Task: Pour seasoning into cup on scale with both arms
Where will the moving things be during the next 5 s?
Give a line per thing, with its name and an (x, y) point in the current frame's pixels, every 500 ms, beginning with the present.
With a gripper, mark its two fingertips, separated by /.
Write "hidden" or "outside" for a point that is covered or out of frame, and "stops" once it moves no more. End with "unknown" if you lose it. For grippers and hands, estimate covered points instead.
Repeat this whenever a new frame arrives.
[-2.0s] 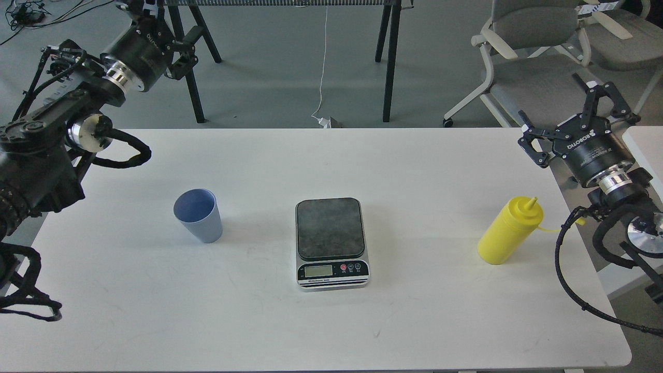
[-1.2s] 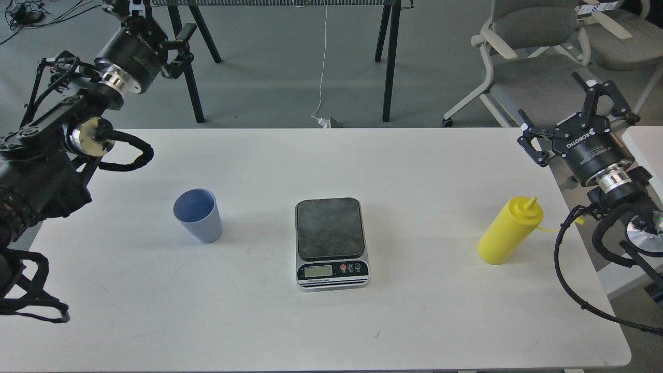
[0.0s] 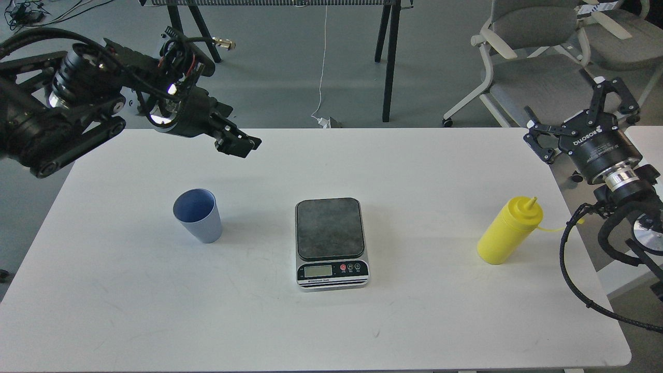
blue plastic cup: (199, 216) (199, 216) (199, 216) (199, 216) (199, 216) (199, 216) (199, 214) (207, 187) (322, 166) (336, 205) (325, 211)
robot's left gripper: (262, 138)/(235, 108) (219, 195)/(199, 162) (206, 209)/(187, 176) (194, 211)/(173, 180) (195, 214)/(175, 187) (196, 207)/(186, 196) (191, 202)/(190, 201) (202, 170)/(200, 169) (322, 156)/(320, 154) (330, 195)/(328, 193) (320, 199)/(318, 197)
robot's right gripper: (583, 70)/(532, 104) (580, 76)/(530, 109) (580, 78)/(530, 111) (579, 80)/(529, 113) (581, 82)/(531, 115) (582, 84)/(532, 117) (581, 90)/(532, 122) stops

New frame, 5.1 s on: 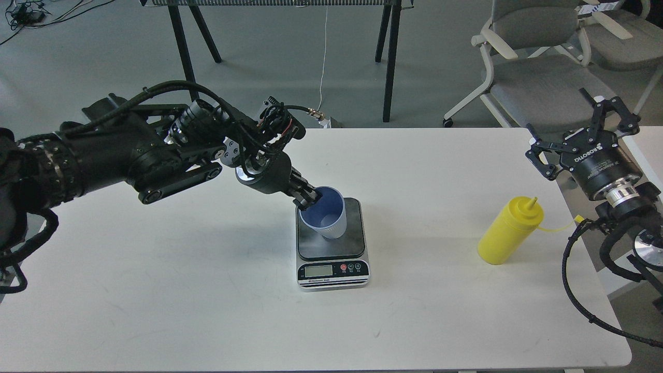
yellow squeeze bottle: (510, 230) (510, 230) (510, 230) (510, 230) (510, 230) (510, 230) (510, 230) (510, 230) (507, 229) (506, 213) (527, 123)
robot's left gripper: (319, 200)/(317, 198) (319, 206)/(305, 188) (328, 168)/(302, 147) outside outside/(173, 3) outside/(179, 29) (189, 5)/(191, 46) (186, 9)/(188, 50) (188, 23)/(189, 63) (185, 34)/(187, 73) (184, 37)/(185, 76)
robot's right gripper: (583, 90)/(534, 122) (584, 93)/(534, 125) (583, 94)/(534, 125) outside/(634, 58) outside (632, 260)/(581, 265) (589, 240)/(542, 252) (546, 244)/(504, 257) (531, 228)/(489, 241) (496, 214)/(480, 219) (537, 71)/(535, 72)

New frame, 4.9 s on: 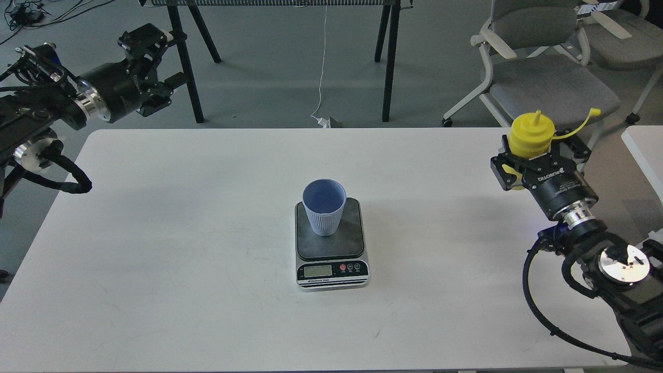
yellow squeeze bottle: (525, 146) (537, 11) (414, 60) (379, 90) (359, 111) (353, 120) (358, 111) (391, 37) hidden (550, 137) (499, 204)
robot's left gripper: (184, 37)/(185, 76) (182, 36)/(184, 75) (187, 37)/(189, 76) (187, 38)/(188, 77) (187, 38)/(189, 77) (187, 39)/(189, 78) (188, 39)/(189, 78) (180, 49)/(180, 87) (189, 51)/(190, 88) (190, 54)/(190, 91) (189, 60)/(189, 97)
robot's right gripper: (521, 121)/(518, 122) outside (386, 54)/(387, 55) (350, 95)/(350, 95) (337, 121)/(337, 121) (333, 129)/(334, 129) (332, 129)/(333, 130) (380, 11)/(381, 12) outside (545, 119)/(544, 119) (495, 180)/(494, 181)

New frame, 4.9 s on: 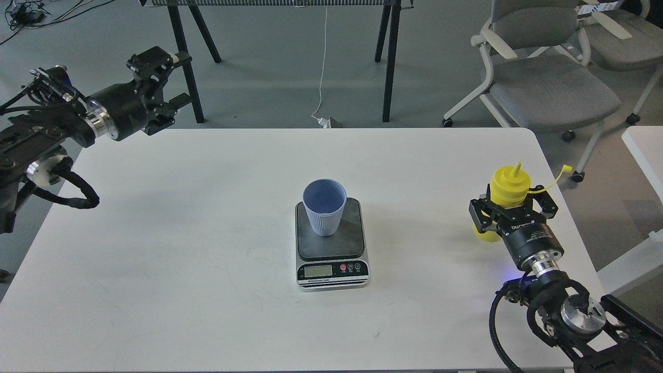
yellow squeeze bottle: (501, 203) (481, 208) (479, 212) (477, 216) (479, 224) (482, 230) (485, 232) stops
robot's left gripper: (189, 59)/(189, 96) (191, 62)/(191, 99) (191, 63)/(191, 100) (190, 64)/(190, 101) (190, 64)/(190, 101) (187, 63)/(187, 100) (187, 64)/(187, 100) (186, 63)/(186, 100) (186, 63)/(186, 100) (182, 61)/(183, 98) (175, 38)/(181, 78)
robot's right gripper: (498, 178)/(497, 178) (473, 183)/(471, 184) (470, 185)/(461, 188) (478, 189)/(460, 196) (485, 204)/(457, 214) (498, 219)/(461, 232) (507, 239)/(470, 252) (528, 253)/(487, 268) (629, 253)/(575, 271) outside/(631, 147) (594, 29)/(538, 65)

